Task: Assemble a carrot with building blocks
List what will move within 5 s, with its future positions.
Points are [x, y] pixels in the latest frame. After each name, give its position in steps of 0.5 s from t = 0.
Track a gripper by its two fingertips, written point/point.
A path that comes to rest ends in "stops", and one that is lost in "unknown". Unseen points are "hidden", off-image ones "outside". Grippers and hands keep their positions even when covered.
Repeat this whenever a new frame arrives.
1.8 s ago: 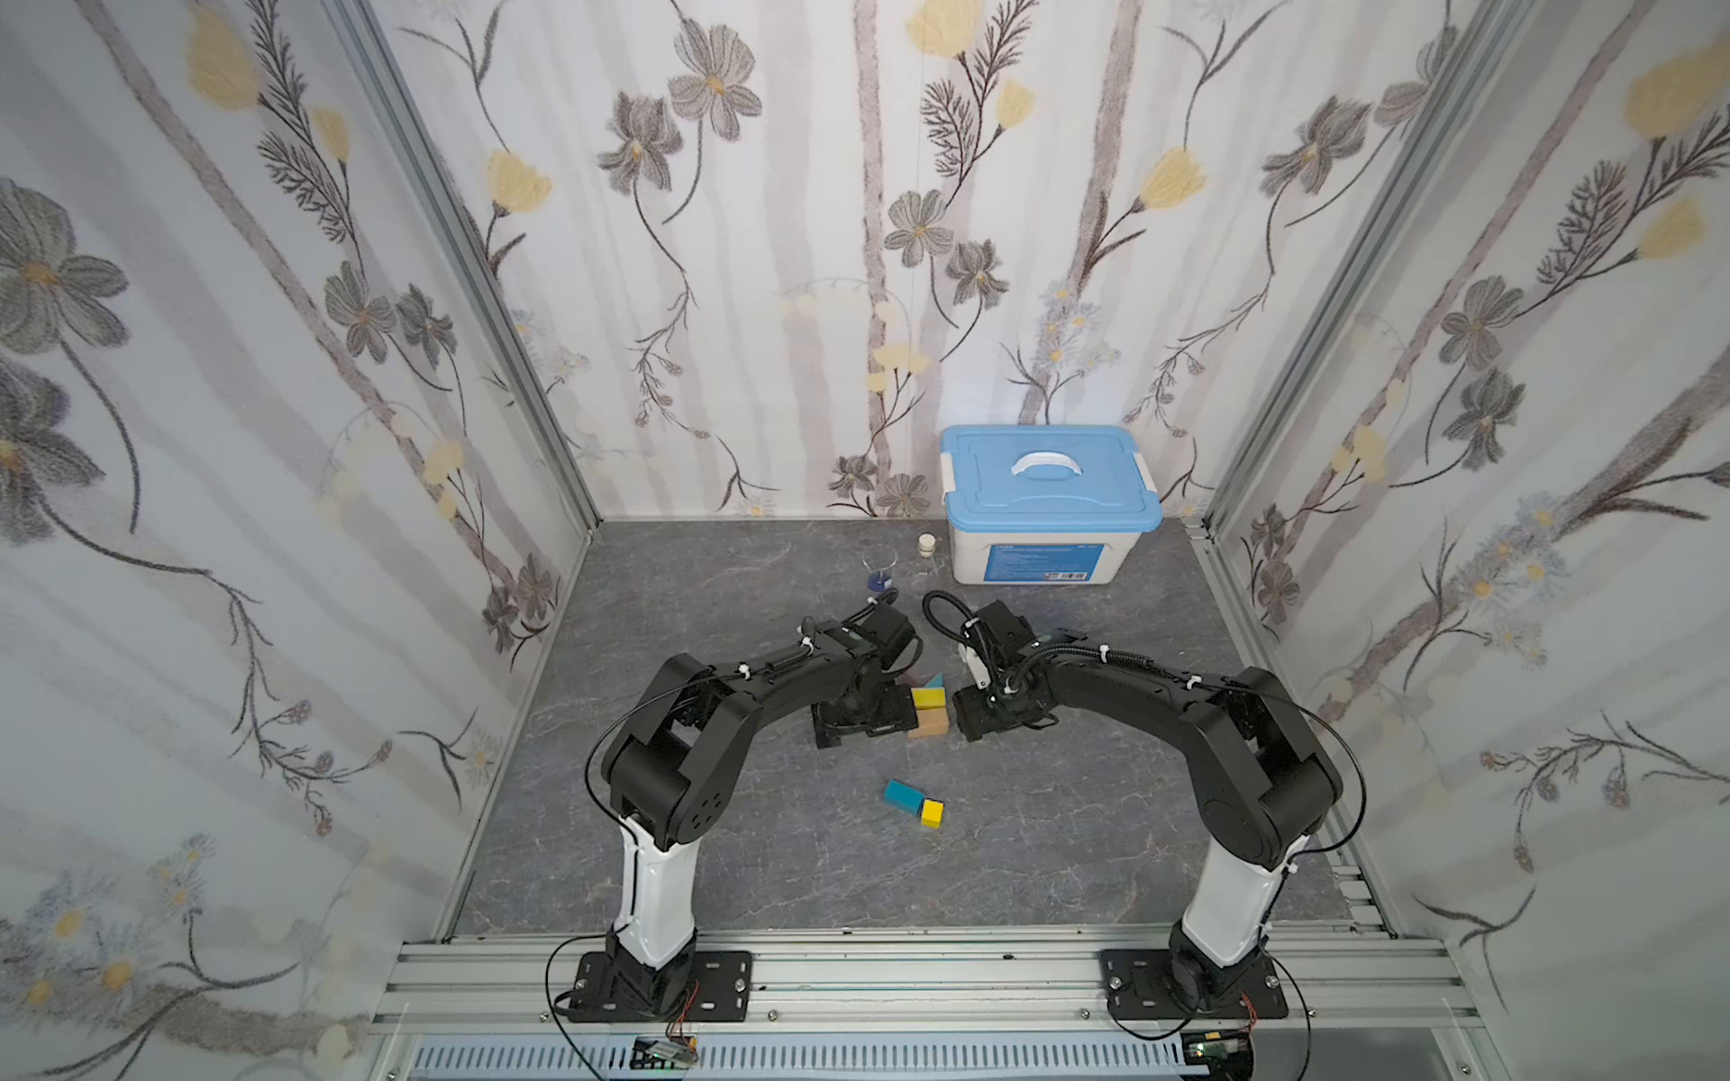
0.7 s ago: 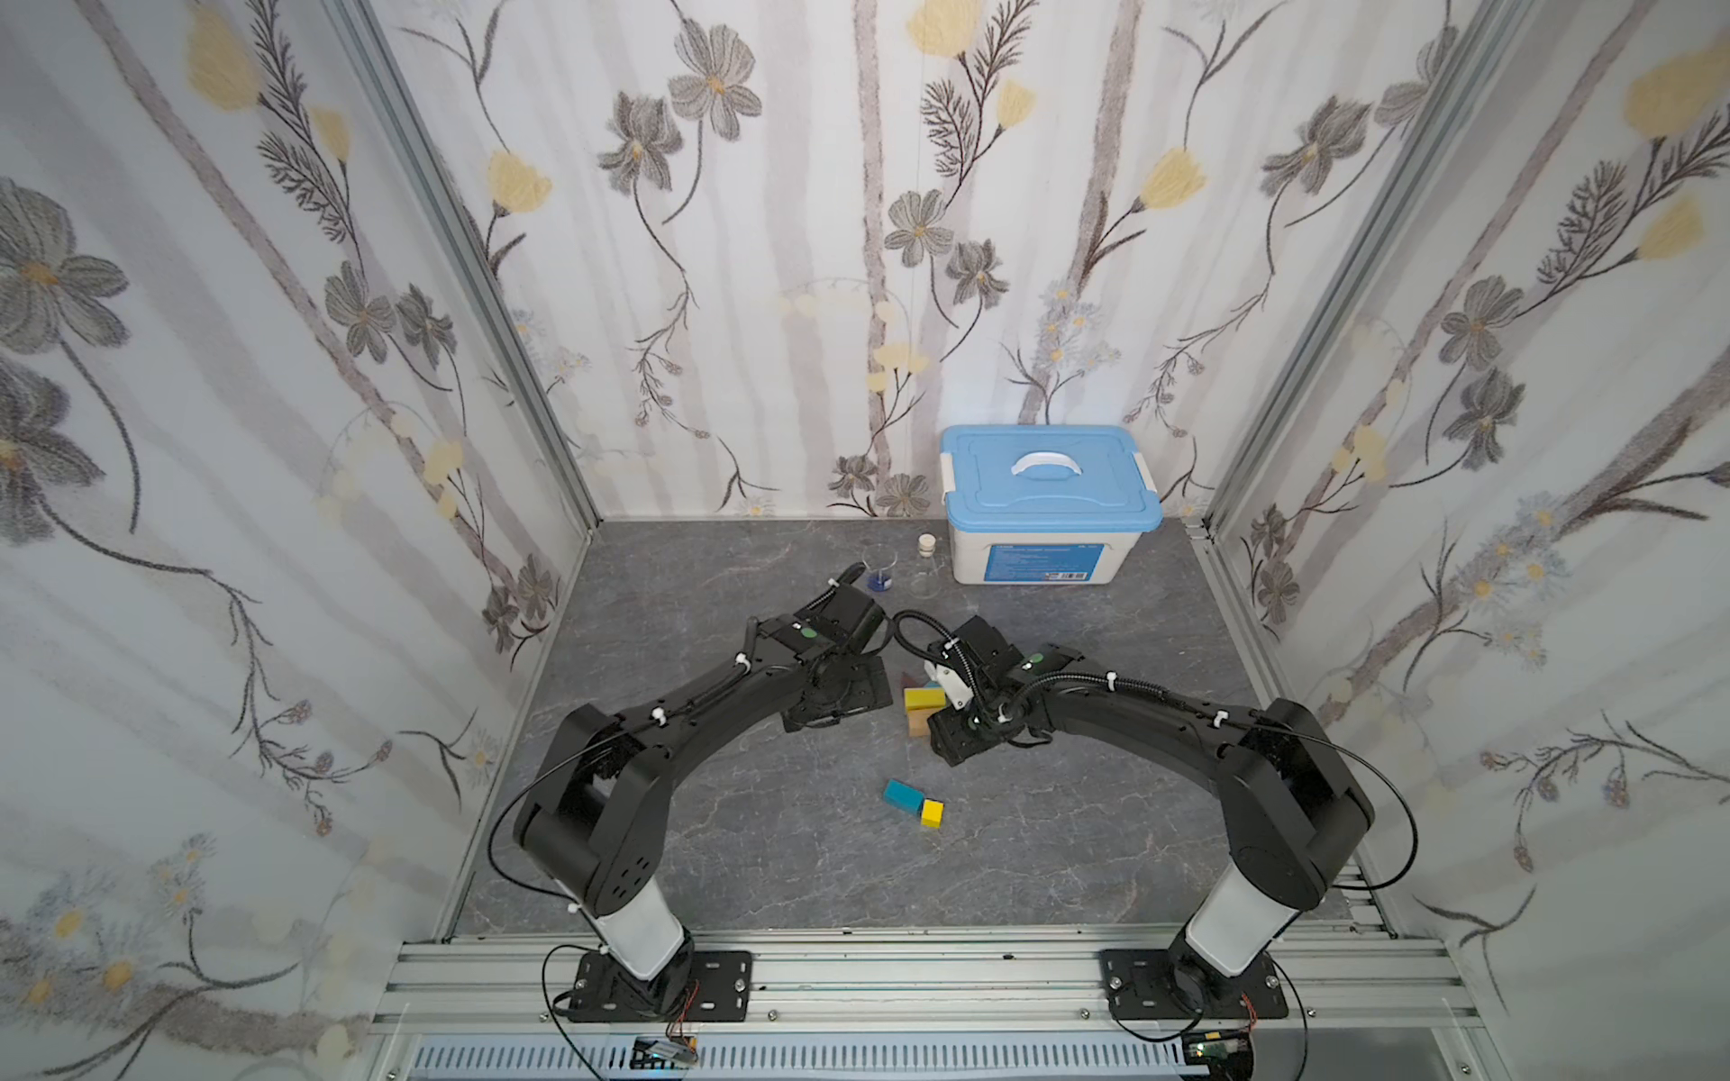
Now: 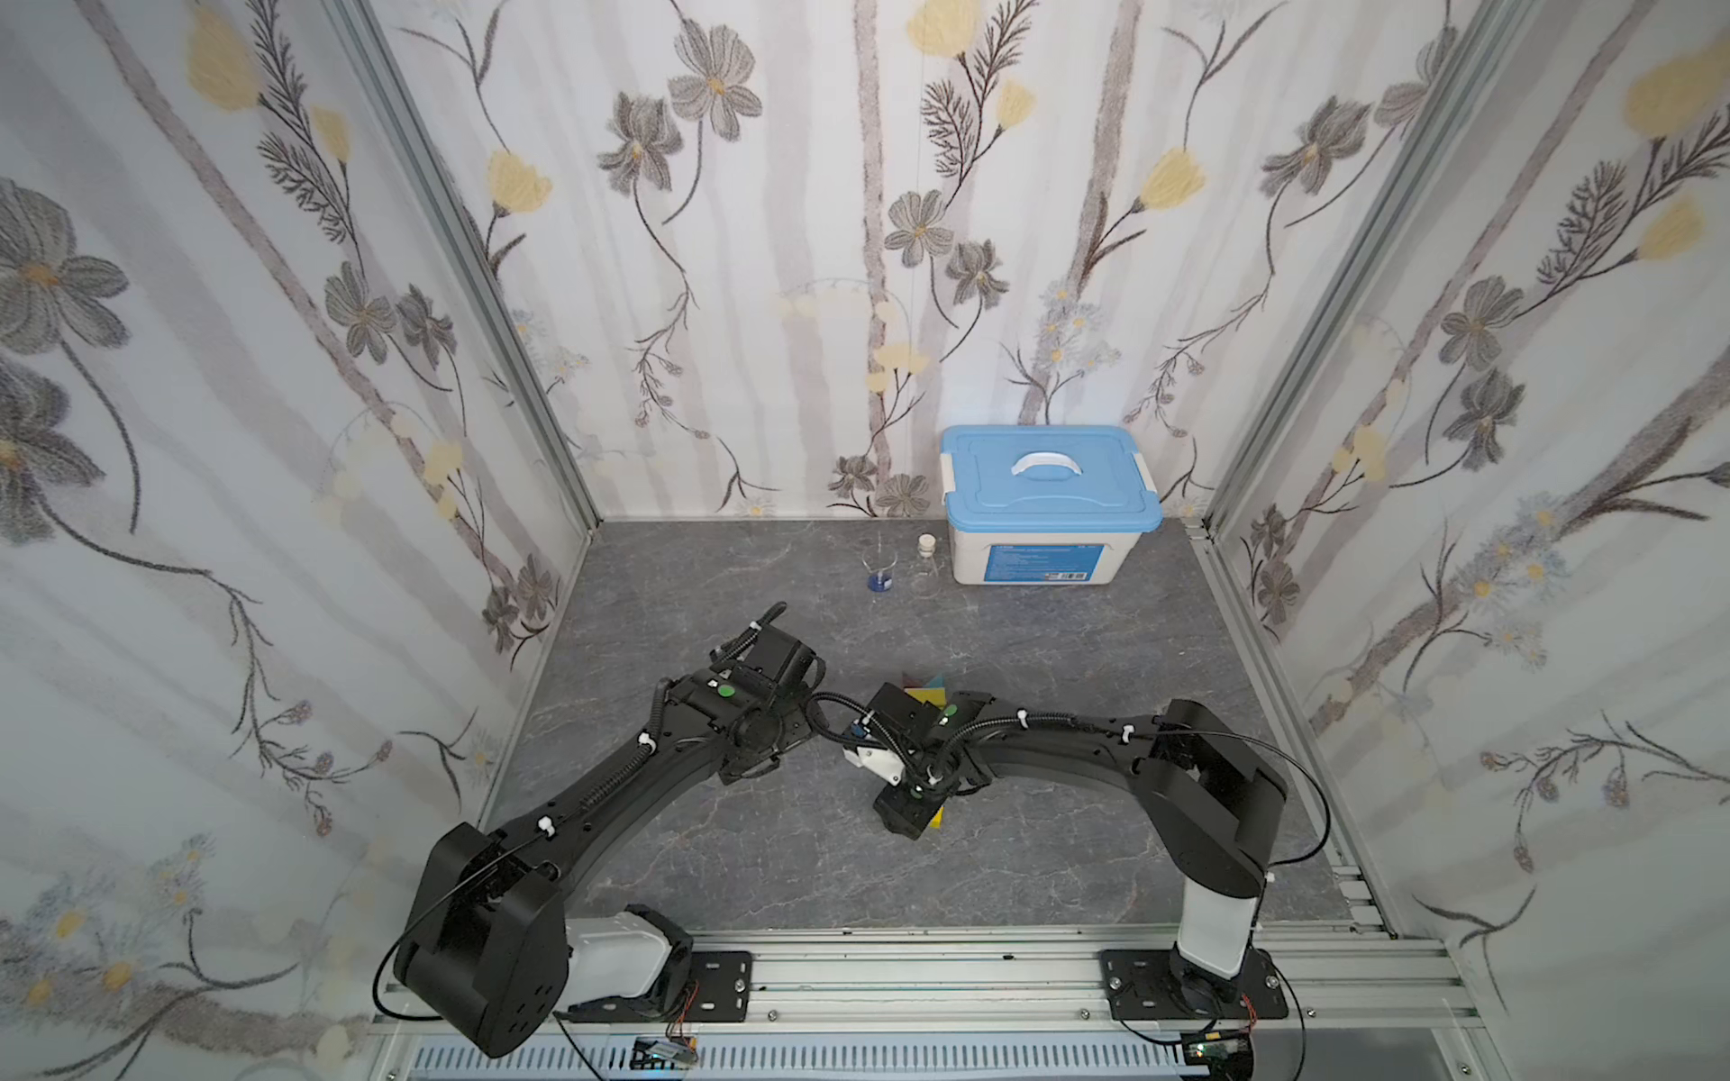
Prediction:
robot's right gripper: [892, 826]/[913, 797] [901, 782]/[910, 771] [924, 773]/[931, 761] [935, 772]/[942, 759] [933, 763]/[941, 749] [933, 752]/[950, 729] [939, 820]/[958, 794] [924, 838]/[944, 805] [916, 834]/[936, 803] [928, 814]/[936, 802] [933, 806]/[943, 796]

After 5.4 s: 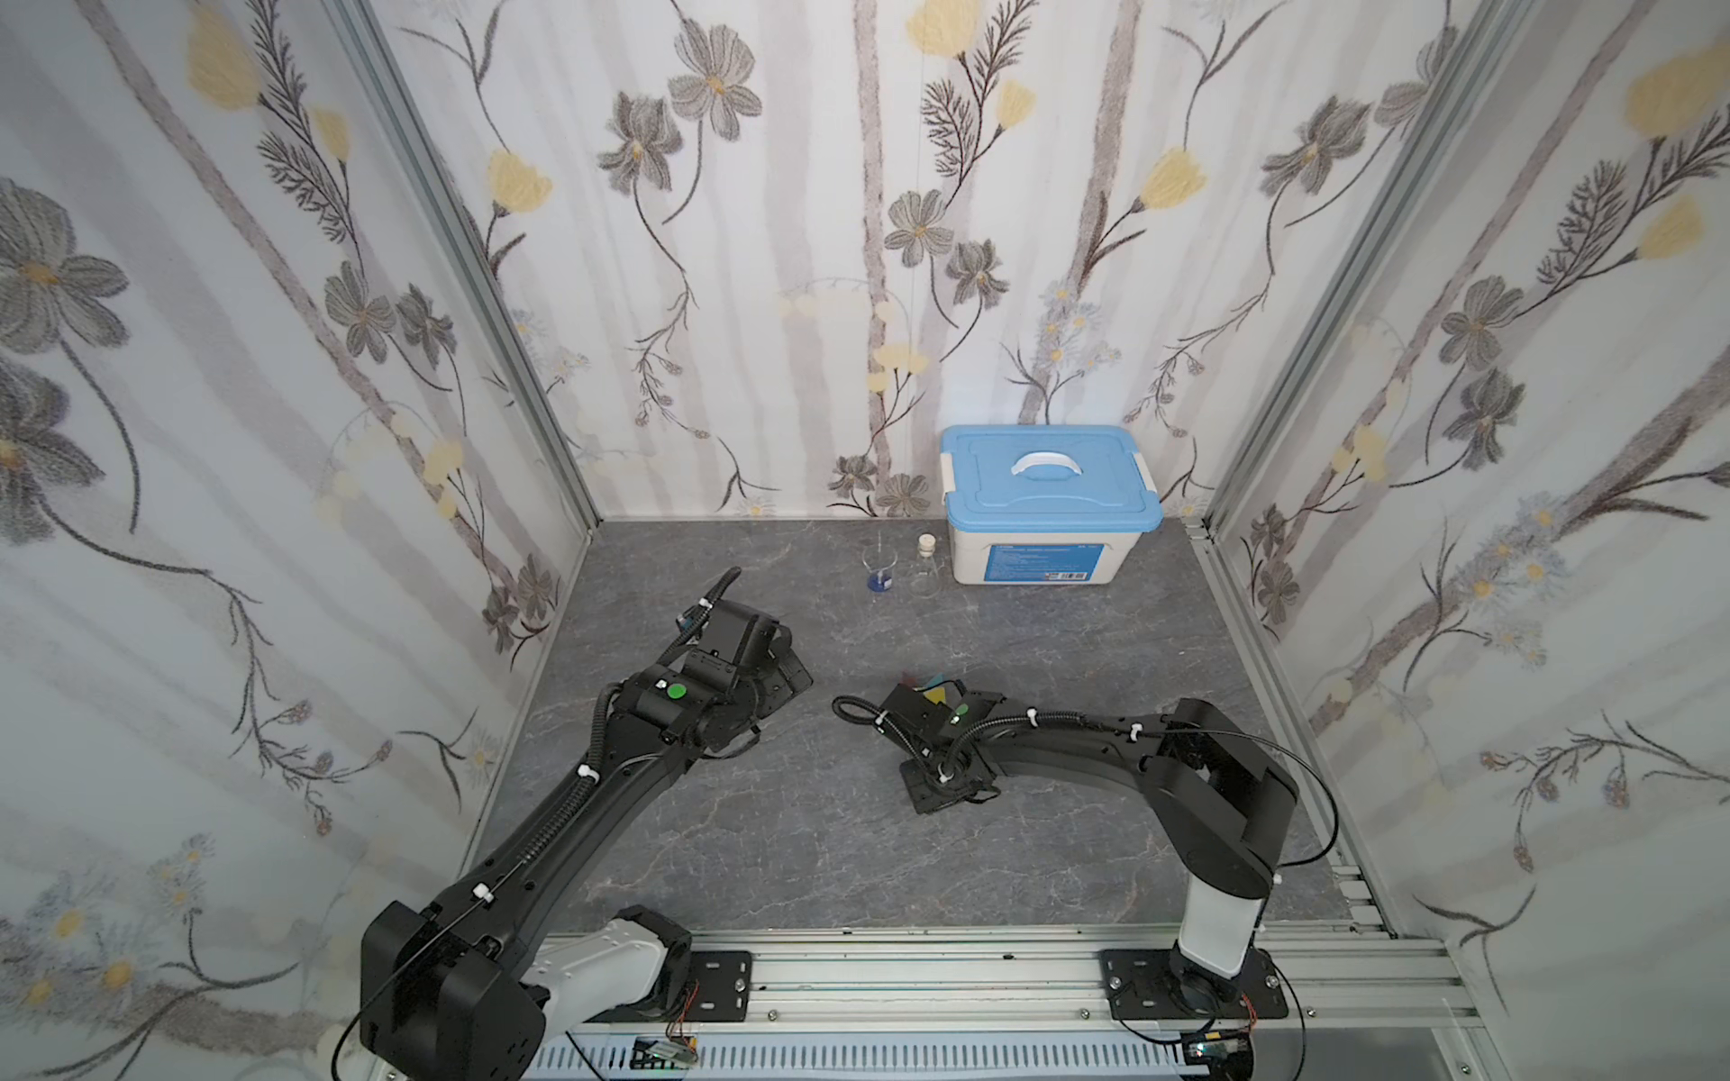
robot's right gripper: [930, 795]/[943, 790] [924, 783]/[938, 781] [925, 775]/[939, 773] [934, 768]/[950, 766] [928, 777]/[962, 772] [951, 727]/[1017, 721] [967, 746]/[1030, 738] [958, 740]/[1020, 734] [954, 743]/[1016, 738] [966, 756]/[1030, 752] [952, 761]/[1015, 754]

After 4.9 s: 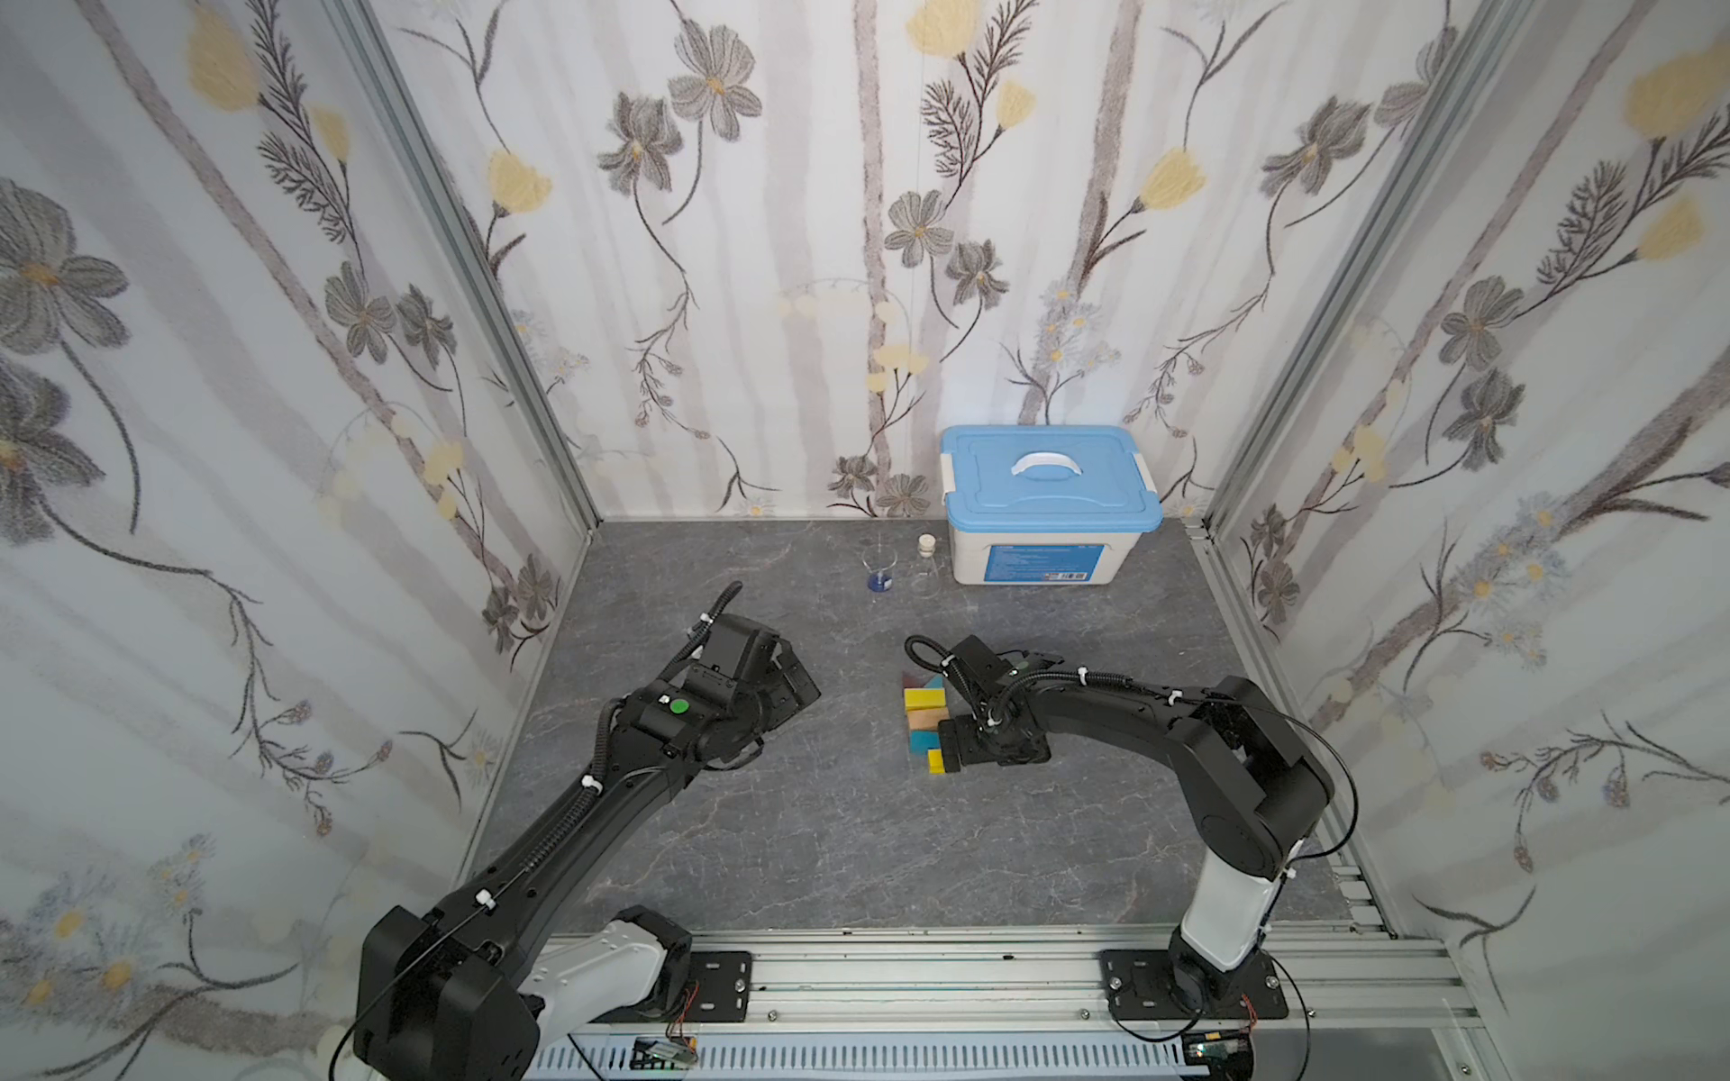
robot's left gripper: [750, 722]/[808, 680] [750, 722]/[808, 680] [750, 722]/[809, 680] [760, 732]/[819, 692] [769, 746]/[830, 709] [774, 749]/[834, 714] [826, 765]/[884, 748] [835, 749]/[895, 738] [843, 753]/[903, 744] stops

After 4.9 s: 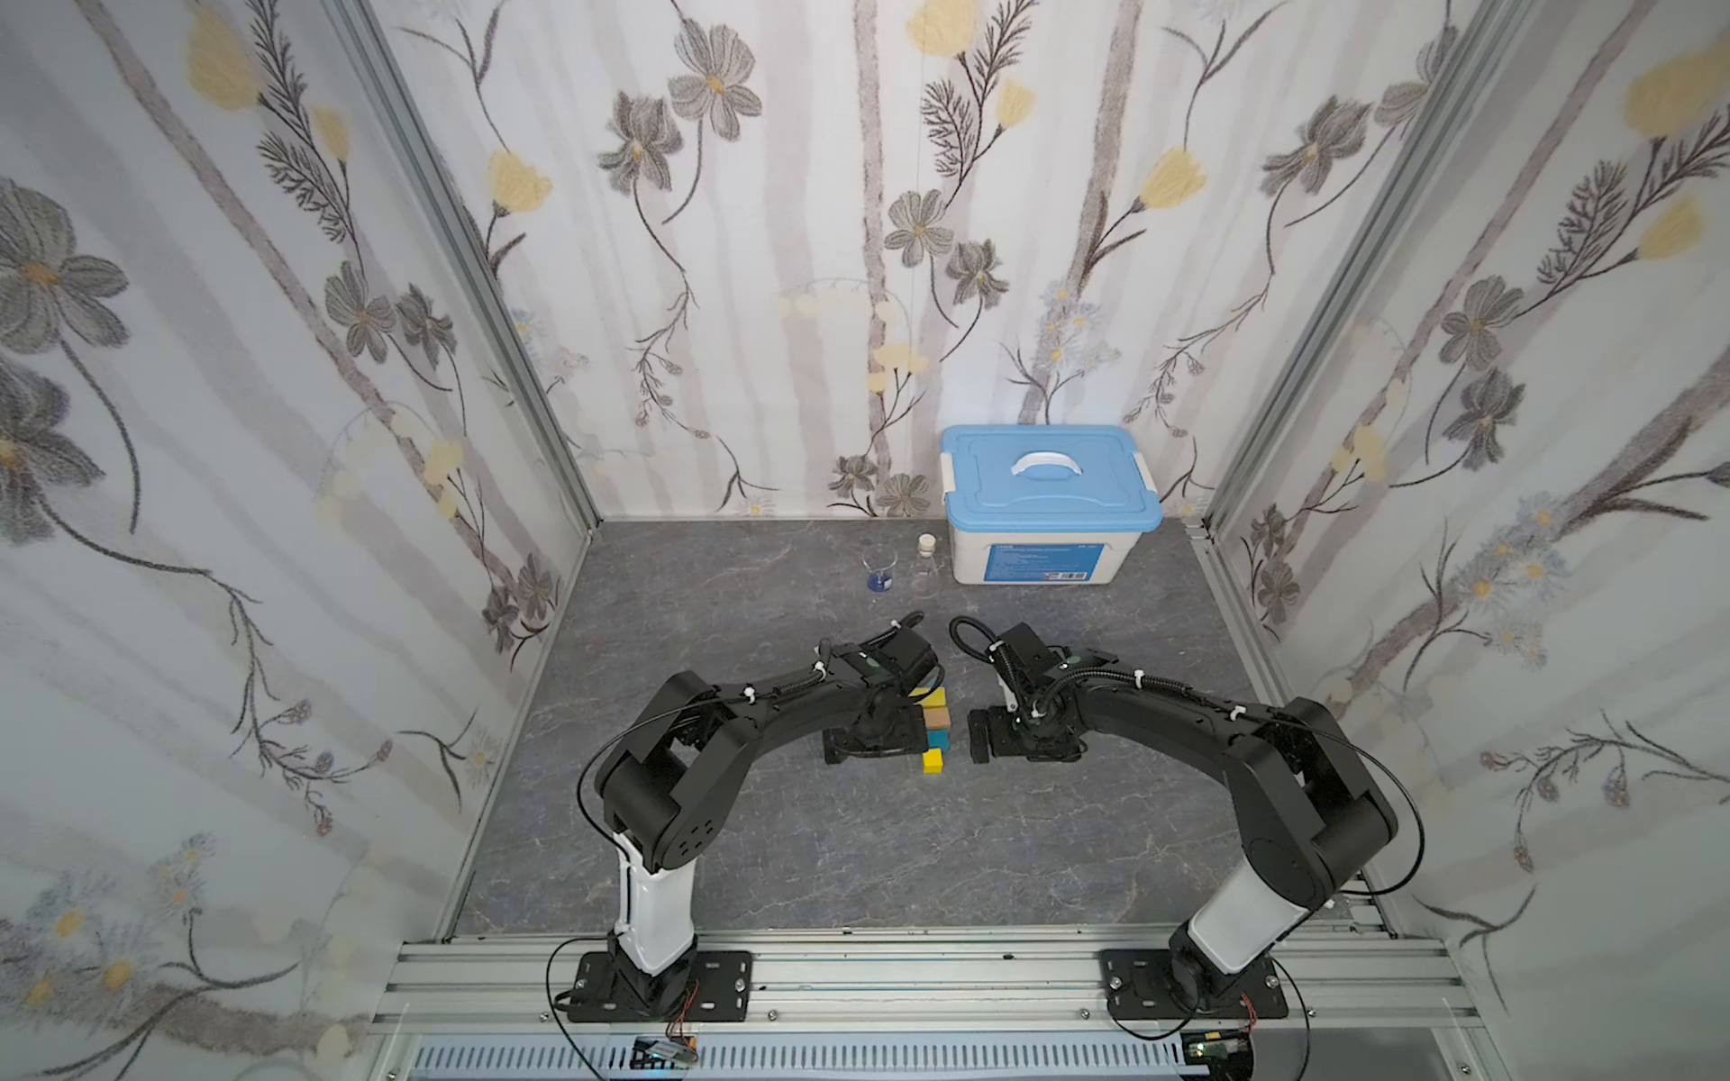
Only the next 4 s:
robot's left gripper: [849, 754]/[911, 746] [831, 743]/[898, 734] [714, 659]/[787, 640] [627, 695]/[698, 670] [606, 708]/[674, 680] [616, 690]/[682, 666] [628, 676]/[693, 656] [649, 672]/[714, 659] [651, 670]/[716, 658]
robot's right gripper: [975, 753]/[1038, 753] [974, 747]/[1038, 747] [1013, 670]/[1082, 665] [1099, 674]/[1171, 680] [1141, 690]/[1211, 704] [1104, 670]/[1168, 675] [1062, 670]/[1123, 660] stops

